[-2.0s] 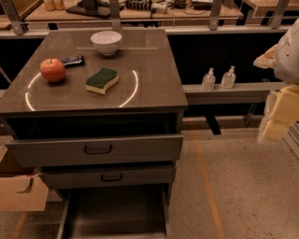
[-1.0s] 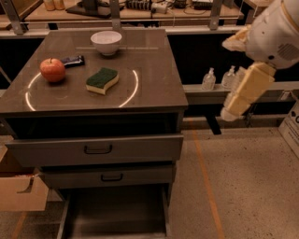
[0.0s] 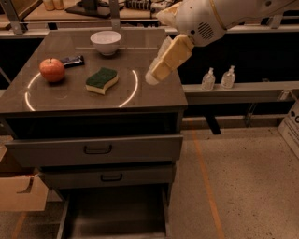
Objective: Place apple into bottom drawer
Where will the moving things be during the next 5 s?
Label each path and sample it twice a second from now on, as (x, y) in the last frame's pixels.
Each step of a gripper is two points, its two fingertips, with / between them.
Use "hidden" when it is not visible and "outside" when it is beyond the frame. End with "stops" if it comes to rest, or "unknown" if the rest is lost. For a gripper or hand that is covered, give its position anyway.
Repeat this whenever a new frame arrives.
red apple: (53, 70) (53, 70) (53, 70) (53, 70) (53, 70) (53, 70) (53, 70) (53, 70) (51, 71) (58, 66) (72, 56)
robot gripper: (149, 80)/(157, 16) (139, 83)/(154, 25) (122, 86)/(143, 41) (106, 83)/(129, 43) (88, 79)/(113, 45) (70, 78)/(96, 47) (55, 77)/(81, 47) (45, 78)/(68, 50) (39, 75)/(51, 58) (46, 68)/(58, 52) (59, 58)/(72, 41)

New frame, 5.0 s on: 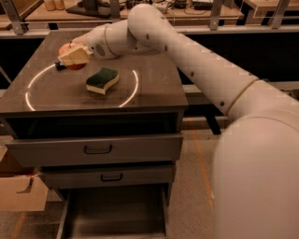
red apple: (72, 56) (78, 71) (85, 84) (81, 88) (73, 111) (69, 139) (80, 156) (82, 161) (88, 172) (96, 185) (104, 198)
robot gripper: (59, 58)/(72, 41) (66, 75)/(78, 54) (73, 90)/(83, 66) (69, 95)/(79, 70) (61, 120)/(71, 92) (57, 151)/(68, 119) (67, 169)/(78, 138) (69, 175)/(80, 143) (76, 185)/(86, 155) (85, 198)/(95, 169) (93, 211)/(103, 183)

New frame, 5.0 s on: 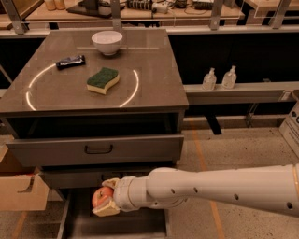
red apple: (104, 198) (105, 199) (107, 200) (111, 203) (115, 207) (118, 208) (121, 211) (122, 212) (122, 211) (121, 210) (120, 208)
robot gripper: (93, 211)/(103, 183) (95, 212)/(104, 184) (98, 212)/(107, 186) (103, 214)/(110, 190) (106, 218)/(115, 195) (110, 217)/(119, 196) (113, 219)/(122, 200) (114, 219)/(123, 201) (114, 218)/(123, 200) (113, 216)/(122, 199) (113, 214)/(121, 197)

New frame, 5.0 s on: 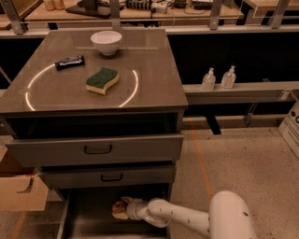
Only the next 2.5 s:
robot gripper: (113, 214)/(121, 197) (112, 216)/(124, 195) (111, 219)/(127, 192) (115, 217)/(131, 193) (127, 211)/(135, 198) (135, 207)/(138, 202)

